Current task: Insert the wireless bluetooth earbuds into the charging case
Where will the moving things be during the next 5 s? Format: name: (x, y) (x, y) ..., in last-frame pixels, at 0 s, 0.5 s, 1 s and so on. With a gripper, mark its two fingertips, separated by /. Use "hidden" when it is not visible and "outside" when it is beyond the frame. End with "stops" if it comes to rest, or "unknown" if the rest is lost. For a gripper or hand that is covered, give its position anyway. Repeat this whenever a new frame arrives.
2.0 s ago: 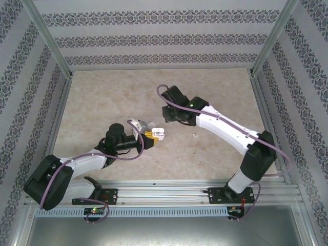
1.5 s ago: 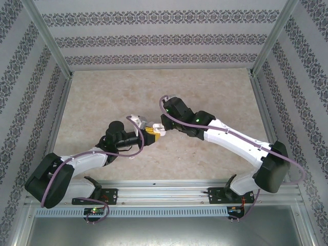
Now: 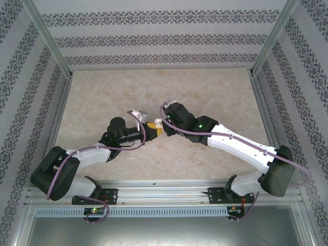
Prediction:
robot's right gripper: (165, 123)/(168, 122) (165, 125)/(168, 123) (165, 123)/(169, 122) (163, 124)/(169, 122) (162, 123)/(169, 122) (161, 122)/(169, 121) (161, 121)/(170, 120) (164, 118)/(172, 118) (170, 114)/(176, 115) (160, 118)/(164, 119) (158, 122)/(161, 123)

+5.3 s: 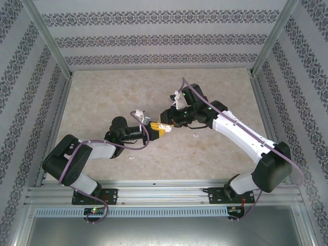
white oblong charging case: (165, 127) (165, 124) (163, 126) (161, 128) (154, 115) (138, 106) (135, 110) (134, 116) stops
robot's left gripper: (163, 128)/(164, 130) (163, 125)/(163, 128) (161, 127)/(162, 130) (160, 129)/(160, 131) (154, 120)/(156, 121) (136, 107)/(138, 107) (131, 116)/(134, 115) (124, 112)/(132, 111) (120, 112)/(129, 111) (121, 121)/(129, 120) (121, 124)/(129, 123)
robot's right gripper: (159, 121)/(163, 123) (165, 108)/(168, 110) (157, 117)/(160, 118) (158, 123)/(161, 124) (168, 121)/(172, 122) (171, 124)/(175, 124) (157, 124)/(162, 124) (153, 125)/(160, 125) (149, 126)/(157, 125) (147, 124)/(157, 121) (147, 128)/(157, 124)

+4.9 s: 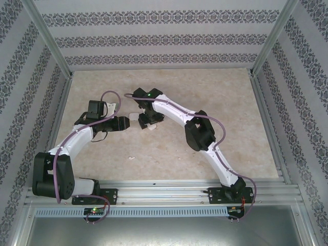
white square charging case: (152, 126) (153, 127) (155, 125) (158, 119) (162, 113) (160, 108) (159, 108) hidden hidden (157, 105) (156, 108)
robot's left gripper: (121, 124)/(129, 123) (121, 124)/(129, 123) (126, 123)/(132, 123) (140, 117)/(146, 120) (149, 108)/(155, 112) (153, 108)/(159, 113) (157, 105)/(162, 109) (160, 104)/(162, 105) (160, 105)/(162, 107) (161, 103)/(162, 106) (155, 110)/(155, 112)
robot's right gripper: (146, 127)/(156, 123) (150, 128)/(156, 126) (155, 132)/(162, 132) (158, 117)/(164, 119) (159, 112)/(164, 115) (158, 106)/(162, 110) (157, 106)/(162, 110) (156, 105)/(161, 109) (162, 104)/(169, 108) (164, 99)/(171, 98) (163, 110)/(168, 105)

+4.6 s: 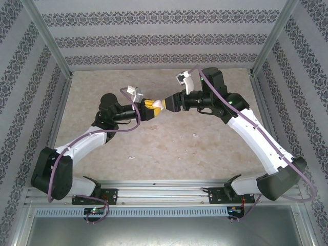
white square charging case: (157, 105) (155, 108) (153, 111) (153, 112) (152, 113) (152, 114) (152, 113) (154, 107) (151, 103) stops
robot's left gripper: (159, 105)/(160, 108) (155, 109)/(155, 112) (155, 112)/(154, 114) (155, 113)/(154, 116) (155, 114)/(153, 117) (154, 115)/(153, 117) (154, 111)/(151, 117) (141, 94)/(142, 101) (145, 104)/(147, 109) (148, 103)/(149, 106) (150, 105)/(150, 106)
robot's right gripper: (163, 102)/(170, 99) (163, 111)/(167, 106) (160, 112)/(163, 106) (151, 112)/(153, 108) (151, 113)/(152, 109) (151, 114)/(152, 110) (150, 110)/(151, 108) (155, 106)/(157, 105) (152, 98)/(153, 97) stops

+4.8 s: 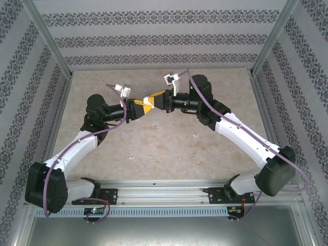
white square charging case: (149, 103) (148, 105) (148, 107) (143, 111) (129, 112) (124, 113) (122, 115) (123, 116) (123, 116) (123, 116) (124, 114)
robot's left gripper: (150, 105)/(150, 107) (150, 108)/(150, 109) (150, 111)/(150, 112) (143, 113)/(144, 115) (128, 116)/(129, 116) (124, 117)/(125, 117) stops
robot's right gripper: (149, 99)/(151, 98) (148, 101)/(151, 99) (152, 98)/(155, 97) (156, 101)/(162, 102) (138, 142)/(144, 139) (124, 159)/(129, 154) (127, 162)/(132, 157) (129, 159)/(133, 154) (129, 158)/(131, 156) (129, 158)/(131, 156) (138, 151)/(141, 149)

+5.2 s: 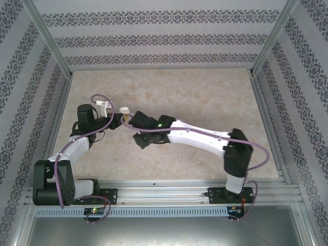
white square charging case: (125, 112) (144, 112) (154, 110) stops
robot's left gripper: (125, 115)/(126, 116) (145, 115)/(146, 115) (154, 113)/(155, 115) (155, 114)/(156, 116) (155, 113)/(156, 115) (154, 113)/(155, 115) (154, 114)/(156, 116) (155, 115)/(156, 117) (155, 115)/(156, 117) (151, 114)/(153, 116) (152, 115)/(153, 117)
robot's right gripper: (140, 140)/(143, 138) (156, 120)/(159, 120) (153, 112)/(155, 112) (153, 107)/(155, 108) (154, 104)/(155, 105) (153, 105)/(155, 106) (154, 107)/(156, 108) (155, 108)/(159, 110) (153, 108)/(161, 110) (158, 107)/(166, 110) (155, 111)/(159, 112)

